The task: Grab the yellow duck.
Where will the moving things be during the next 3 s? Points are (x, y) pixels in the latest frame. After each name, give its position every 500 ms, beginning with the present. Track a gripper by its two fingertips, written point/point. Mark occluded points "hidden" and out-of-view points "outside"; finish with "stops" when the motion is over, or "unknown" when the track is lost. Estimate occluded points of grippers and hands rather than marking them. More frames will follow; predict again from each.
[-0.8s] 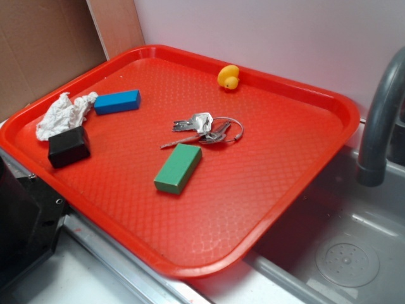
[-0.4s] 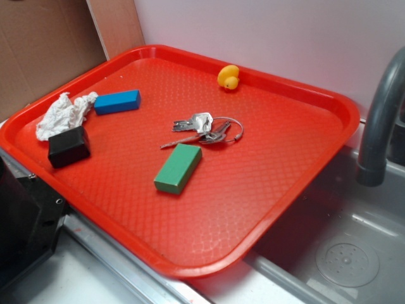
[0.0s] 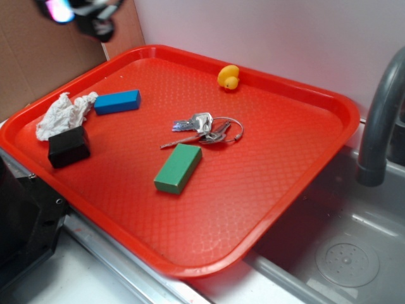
robot's right gripper: (68, 27)/(101, 39) (122, 44)/(153, 59) (176, 60)/(203, 78) (210, 71)/(235, 88) (220, 76)/(240, 92) (217, 77)/(228, 89) (158, 41)/(171, 51)

